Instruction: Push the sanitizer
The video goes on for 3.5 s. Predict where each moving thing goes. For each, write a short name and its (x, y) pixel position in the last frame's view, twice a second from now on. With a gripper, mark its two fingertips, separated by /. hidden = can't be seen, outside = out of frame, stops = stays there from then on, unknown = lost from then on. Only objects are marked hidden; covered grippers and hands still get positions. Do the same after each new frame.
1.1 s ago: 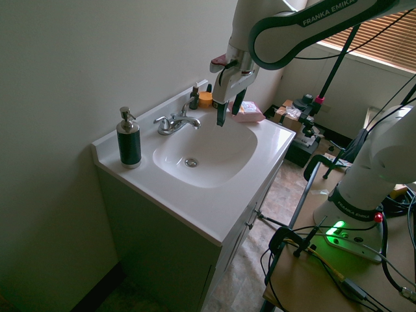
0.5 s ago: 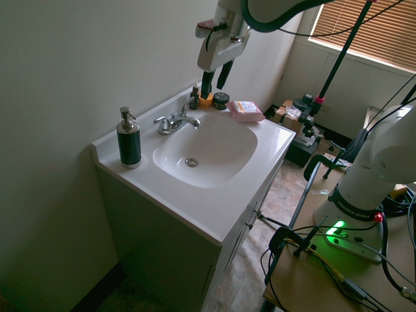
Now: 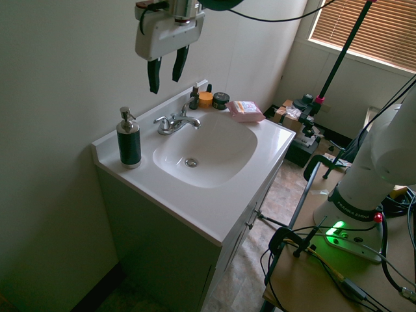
robot gripper: (154, 92)/(176, 81) (146, 98)/(160, 90) (137, 104)/(145, 100) (130, 109)/(132, 108) (128, 110)/(129, 109) (125, 111)/(127, 110) (125, 116)/(127, 115) (144, 87)/(146, 86)

